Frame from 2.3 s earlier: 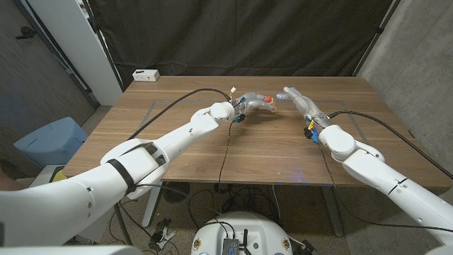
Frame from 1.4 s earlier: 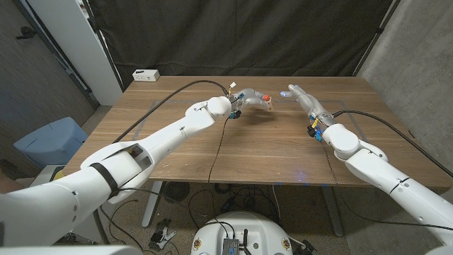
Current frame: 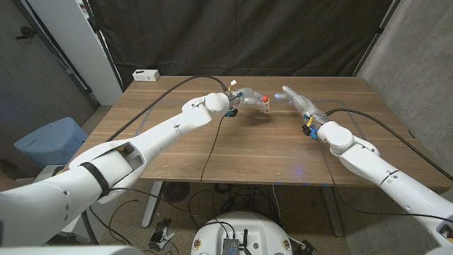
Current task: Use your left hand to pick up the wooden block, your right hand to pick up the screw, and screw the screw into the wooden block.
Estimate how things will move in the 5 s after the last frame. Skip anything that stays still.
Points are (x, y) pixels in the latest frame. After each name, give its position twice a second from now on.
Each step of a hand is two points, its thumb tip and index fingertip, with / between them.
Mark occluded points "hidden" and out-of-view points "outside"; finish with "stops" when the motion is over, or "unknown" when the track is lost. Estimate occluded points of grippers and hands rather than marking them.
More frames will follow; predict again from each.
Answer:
right robot hand: (284, 87)/(275, 96) (280, 87)/(272, 96) (277, 88)/(268, 97) (274, 88)/(266, 97) (275, 89)/(266, 98) (275, 90)/(266, 99) (273, 91)/(264, 100) (271, 92)/(262, 102) (269, 93)/(260, 103) (275, 90)/(266, 100) (282, 86)/(272, 97)

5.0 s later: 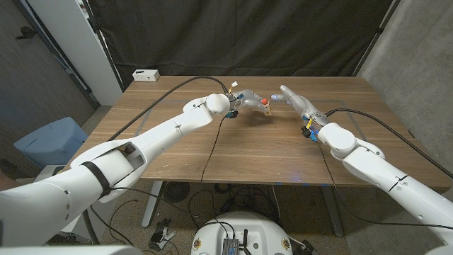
right robot hand: (282, 86)/(272, 97) (281, 86)/(272, 96) (280, 87)/(270, 97) (278, 88)/(268, 98) (277, 88)/(267, 99) stops

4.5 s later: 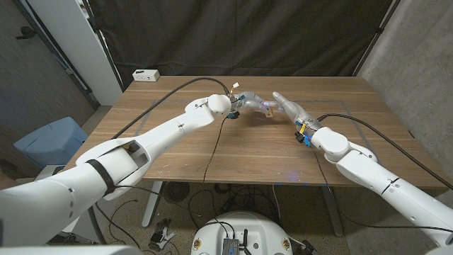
right robot hand: (274, 93)/(264, 103) (277, 91)/(267, 102) (279, 89)/(270, 100) (282, 88)/(272, 99) (281, 89)/(272, 100) (280, 90)/(270, 101) (280, 91)/(270, 101) (280, 92)/(270, 102) (279, 92)/(268, 103) (277, 93)/(267, 104) (274, 94)/(265, 105)

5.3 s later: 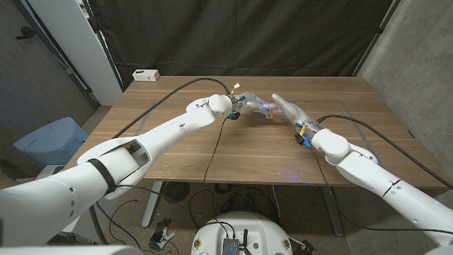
right robot hand: (273, 95)/(263, 106) (277, 93)/(266, 104) (280, 90)/(269, 102) (281, 89)/(271, 100) (282, 88)/(272, 98) (279, 88)/(269, 99) stops

